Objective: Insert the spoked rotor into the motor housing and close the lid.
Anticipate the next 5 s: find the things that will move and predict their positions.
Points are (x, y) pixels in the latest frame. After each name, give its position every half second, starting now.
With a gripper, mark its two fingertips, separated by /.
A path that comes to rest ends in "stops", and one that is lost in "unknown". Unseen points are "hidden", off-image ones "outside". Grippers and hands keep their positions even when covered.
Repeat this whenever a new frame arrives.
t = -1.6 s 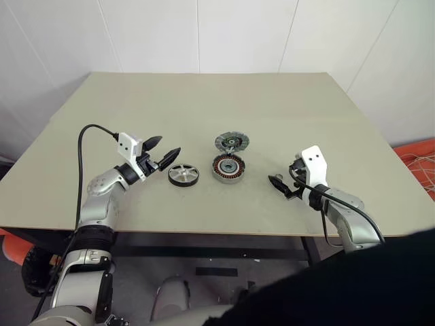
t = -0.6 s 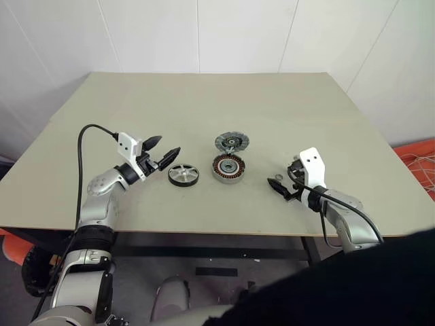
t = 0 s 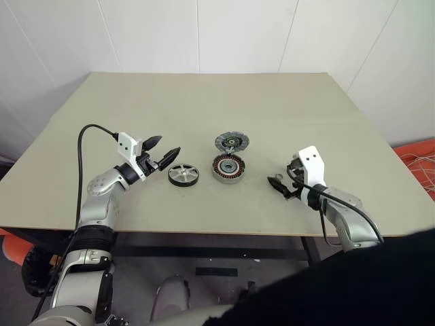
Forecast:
small metal bearing: (279, 177) (279, 177) (278, 177) (273, 173) (250, 161) (235, 160) (228, 163) stops
right gripper: (267, 177)/(293, 168) (270, 177)/(290, 170) (272, 176)/(285, 172) (268, 174)/(275, 170) (246, 162)/(253, 159) (231, 161)/(238, 158) (224, 165)/(231, 161) stops

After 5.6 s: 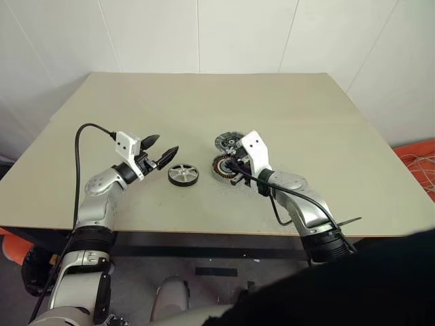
left gripper: (160, 135)/(179, 146) (160, 135)/(179, 146) (158, 135)/(177, 146) (156, 134)/(175, 146) (156, 135)/(175, 146) (156, 136)/(175, 147) (155, 144)/(170, 154) (154, 157)/(160, 164) (153, 169)/(150, 175) (174, 169)/(170, 175) (184, 168)/(178, 177)
right gripper: (225, 164)/(232, 160) (227, 162)/(233, 158) (227, 163)/(233, 159) (227, 165)/(233, 161) (226, 165)/(233, 161) (223, 164)/(230, 160) (231, 161)/(237, 157) (242, 156)/(248, 153) (254, 151)/(260, 149) stops

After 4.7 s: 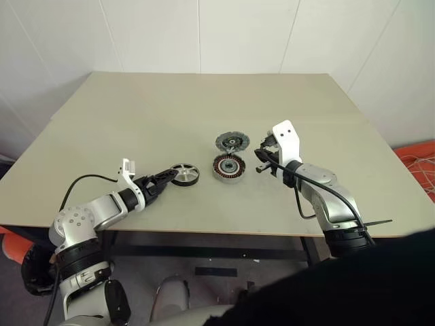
spoked rotor: (184, 175) (184, 175) (186, 175) (186, 174) (186, 173) (198, 158) (231, 152) (234, 158) (236, 161) (235, 164) (235, 167)
left gripper: (178, 170)/(173, 177) (188, 166)/(181, 177) (183, 170)/(181, 176) (185, 170)/(182, 175) (187, 170)/(184, 175) (196, 156)/(193, 161) (227, 149)/(224, 155) (230, 155)/(228, 160) (234, 157)/(231, 162) (232, 153)/(227, 163) (208, 151)/(204, 161)
right gripper: (254, 151)/(260, 149) (255, 151)/(261, 149) (261, 154)/(266, 151) (272, 168)/(277, 165) (271, 162)/(276, 160) (275, 165)/(280, 162) (273, 166)/(277, 164) (273, 164)/(278, 162) (273, 164)/(278, 162) (272, 162)/(277, 159) (271, 161)/(276, 159)

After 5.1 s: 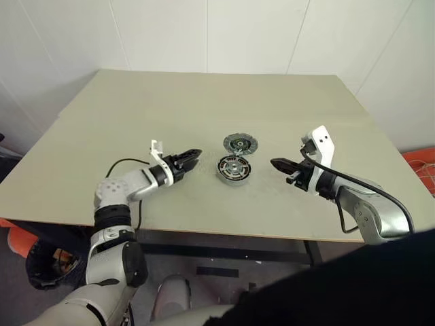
left gripper: (202, 151)/(198, 160) (205, 150)/(201, 158) (207, 149)/(204, 155) (208, 149)/(204, 154) (207, 149)/(204, 155) (201, 143)/(197, 149) (201, 145)/(198, 150) (202, 146)/(198, 152) (203, 148)/(199, 153) (199, 149)/(195, 155) (195, 148)/(191, 153)
right gripper: (271, 161)/(275, 159) (254, 161)/(259, 159) (237, 162)/(242, 158) (235, 160)/(240, 156) (236, 157)/(241, 153) (233, 173)/(247, 159) (233, 164)/(246, 147) (236, 173)/(244, 152) (232, 190)/(233, 166) stops

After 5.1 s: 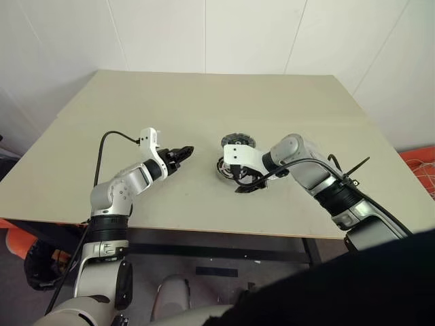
spoked rotor: (232, 167) (232, 167) (232, 168) (232, 168) (223, 164) (222, 163) (220, 161) (218, 159) (222, 158) (225, 157) (228, 157)
motor housing with copper coils: (232, 170) (232, 170) (232, 171) (232, 170) (223, 167) (222, 165) (220, 164) (218, 163) (222, 161) (225, 160) (228, 160)
round grey motor lid: (238, 143) (237, 143) (238, 144) (242, 145) (238, 148) hidden hidden hidden (240, 152) (244, 151) (245, 152)
right gripper: (235, 192)/(235, 167) (234, 190)/(234, 170) (233, 181)/(233, 170) (229, 178)/(230, 168) (209, 166)/(210, 159) (208, 165)/(213, 159) (206, 163)/(213, 158) (203, 159)/(210, 154) (208, 156)/(215, 152) (211, 153)/(218, 149) (206, 151)/(211, 145)

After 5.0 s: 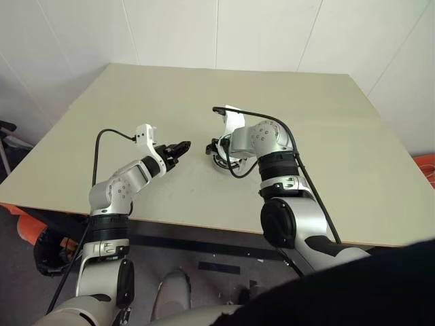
motor housing with copper coils: (228, 160) (224, 160) (230, 159) (224, 159) (221, 158) stops
round grey motor lid: (245, 152) (241, 151) (247, 152) (241, 150) (237, 149) (233, 150) (220, 154) stops
left gripper: (190, 142)/(188, 148) (192, 142)/(190, 147) (189, 139)/(191, 142) (180, 137)/(189, 139) (174, 137)/(186, 139) (173, 139)/(185, 141) (171, 140)/(183, 142) (176, 141)/(186, 143) (183, 143)/(190, 144) stops
right gripper: (206, 151)/(211, 145) (184, 127)/(189, 122) (251, 111)/(263, 102) (269, 140)/(286, 128) (252, 152)/(272, 139) (232, 154)/(251, 141) (219, 156)/(236, 143) (218, 157)/(235, 144) (218, 158)/(235, 145) (213, 159)/(233, 145) (207, 160)/(226, 144)

